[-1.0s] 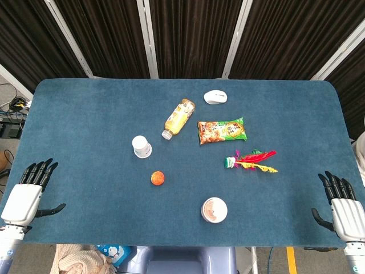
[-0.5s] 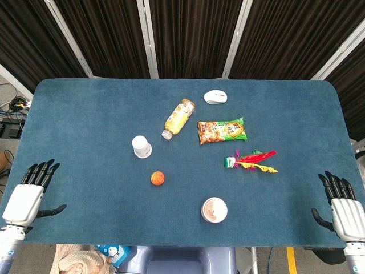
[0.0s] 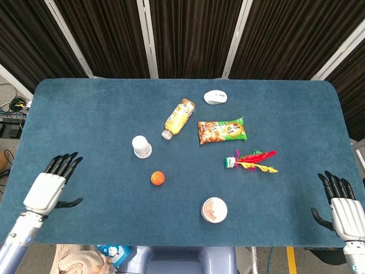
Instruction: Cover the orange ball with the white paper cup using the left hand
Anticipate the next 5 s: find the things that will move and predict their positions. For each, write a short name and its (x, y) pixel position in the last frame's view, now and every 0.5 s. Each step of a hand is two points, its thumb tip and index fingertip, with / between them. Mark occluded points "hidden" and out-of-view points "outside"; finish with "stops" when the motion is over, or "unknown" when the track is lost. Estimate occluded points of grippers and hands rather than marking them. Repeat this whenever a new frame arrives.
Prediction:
white paper cup: (141, 147) (141, 147) (141, 147) (141, 147) (141, 147) (143, 148) (151, 152) (159, 174) (160, 178) (156, 176) (156, 177)
left robot hand: (82, 199)/(82, 158) (105, 172)/(107, 135) (126, 152)/(128, 119) (141, 152)/(143, 120) (143, 152)/(144, 125) (144, 154)/(144, 134) (149, 158)/(152, 138) (157, 180)/(162, 159) (157, 184)/(163, 163) (154, 182)/(160, 160) (149, 184)/(157, 157)

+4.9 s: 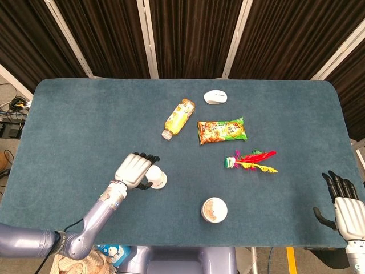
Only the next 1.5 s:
left robot hand: (152, 183)/(159, 159) (140, 185)/(148, 151) (100, 194)/(101, 153) (66, 204)/(59, 162)

